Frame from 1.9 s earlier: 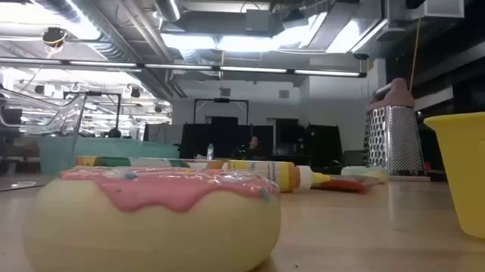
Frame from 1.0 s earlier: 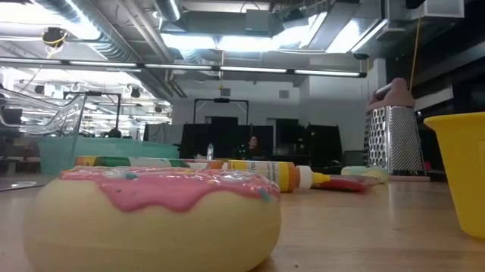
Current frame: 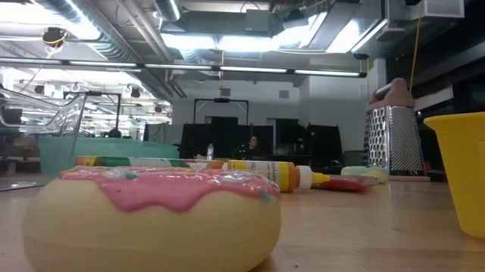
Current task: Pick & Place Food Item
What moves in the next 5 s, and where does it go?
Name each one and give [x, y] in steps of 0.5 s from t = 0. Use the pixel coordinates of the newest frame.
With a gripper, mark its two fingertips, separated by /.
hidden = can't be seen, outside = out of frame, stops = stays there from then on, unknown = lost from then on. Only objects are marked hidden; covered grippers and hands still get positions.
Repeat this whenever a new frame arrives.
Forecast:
robot's left gripper: outside outside outside outside outside [147, 17]/[150, 15] [141, 72]/[143, 76] [152, 97]/[154, 102] stops
robot's right gripper: outside outside outside outside outside [313, 10]/[320, 15] [342, 91]/[348, 92] [355, 139]/[359, 136] [356, 159]/[360, 156] [363, 177]/[367, 174] [333, 146]/[333, 146]

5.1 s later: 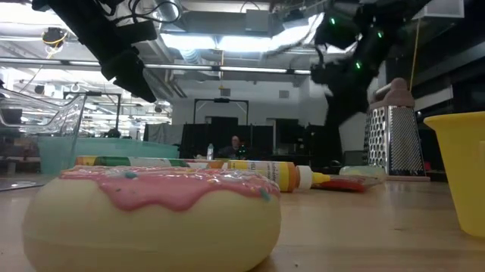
mint frosted donut: [362, 175] [362, 175] [362, 175] [362, 174] [318, 140] [321, 100] [430, 66] [482, 88] hidden hidden hidden
yellow plastic basket: [477, 176] [477, 176] [477, 176] [477, 176] [477, 176] [477, 176] [477, 176] [477, 176] [471, 176] [441, 174] [441, 174]
robot's right gripper: [324, 134]/[325, 134] [351, 154]/[355, 153] [361, 175]/[366, 173] [362, 175]/[363, 175] [318, 135]/[319, 135] [327, 93]/[327, 94] [449, 49]/[448, 50] outside outside outside outside

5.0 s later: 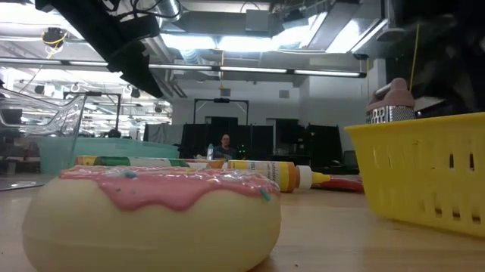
pink frosted donut: [152, 223] [152, 223] [152, 223] [152, 223] [152, 223] [151, 220] [157, 208] [223, 75] [381, 36] [456, 95] [462, 168]
robot's right gripper: outside [279, 7]/[281, 30] [199, 49]/[207, 84] [161, 105]/[187, 136] [156, 93]/[195, 135] [183, 216]/[219, 228] [190, 211]/[193, 212] [206, 48]/[207, 50] [383, 47]/[384, 48] [476, 86]/[477, 86] [483, 153]/[483, 154]

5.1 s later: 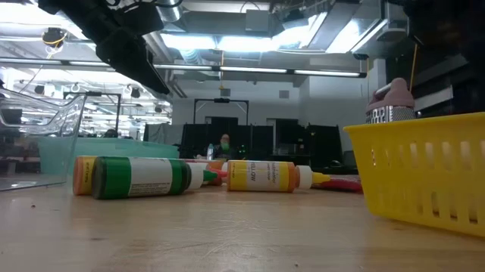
robot's left gripper: [168, 92]/[167, 92] [168, 92]/[166, 92] [170, 90]/[168, 90] [176, 85]/[175, 83] [179, 69]/[178, 66] [164, 72]/[166, 66] [158, 96]/[161, 91] [157, 101]/[160, 96] stops
robot's right gripper: [483, 163]/outside [474, 154]/[483, 158] [474, 115]/outside [338, 44]/[365, 52] [259, 88]/[276, 87] [232, 97]/[245, 102] [227, 130]/[242, 135] [218, 147]/[234, 149] [222, 151]/[238, 154] [217, 138]/[233, 142] [231, 143]/[243, 146]

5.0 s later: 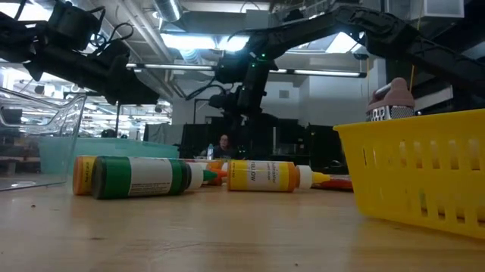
blue frosted donut: [215, 166] [215, 166] [215, 166] [215, 166] [215, 166] [215, 166] [215, 166] [215, 166] [215, 166] [216, 142] [211, 83]
robot's left gripper: [156, 101]/[160, 97] [157, 100]/[160, 97] [157, 101]/[160, 97] [156, 105]/[159, 102] [163, 112]/[165, 111] [189, 111]/[191, 108] [214, 152]/[217, 153] [213, 161]/[218, 164] [214, 164]/[214, 164] [223, 138]/[223, 138] [212, 69]/[212, 69]
robot's right gripper: [231, 143]/[243, 146] [229, 147]/[241, 151] [205, 140]/[215, 143] [199, 153]/[209, 154] [198, 142]/[209, 144] [220, 34]/[230, 40] [227, 7]/[237, 15] [227, 4]/[237, 11] [227, 3]/[236, 11] [230, 5]/[239, 12] [242, 22]/[248, 25]

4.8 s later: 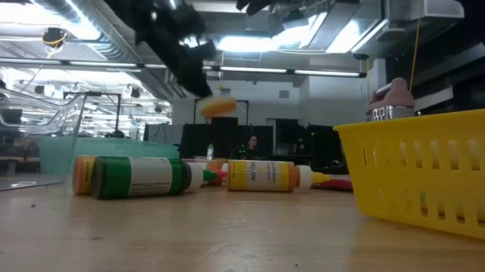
blue frosted donut: [217, 107] [201, 47] [193, 65] [194, 53] [198, 32] [202, 21] [206, 17] [207, 15] [222, 17] [269, 13] [323, 7]
robot's left gripper: [216, 100]/[216, 100] [202, 51]/[202, 51] [198, 59]/[198, 59] [201, 59]/[201, 59] [199, 26]/[199, 26] [202, 4]/[202, 4] [206, 4]/[206, 4] outside [199, 6]/[199, 11] [179, 15]/[178, 19] [168, 30]/[165, 33]
robot's right gripper: [240, 10]/[248, 17] [242, 33]/[247, 27] [219, 20]/[225, 17] [210, 20]/[224, 27] [213, 26]/[227, 32] [204, 13]/[218, 19] [209, 12]/[215, 15] [211, 14]/[212, 14] [224, 18]/[225, 19] [264, 19]/[265, 19] [333, 26]/[334, 27]

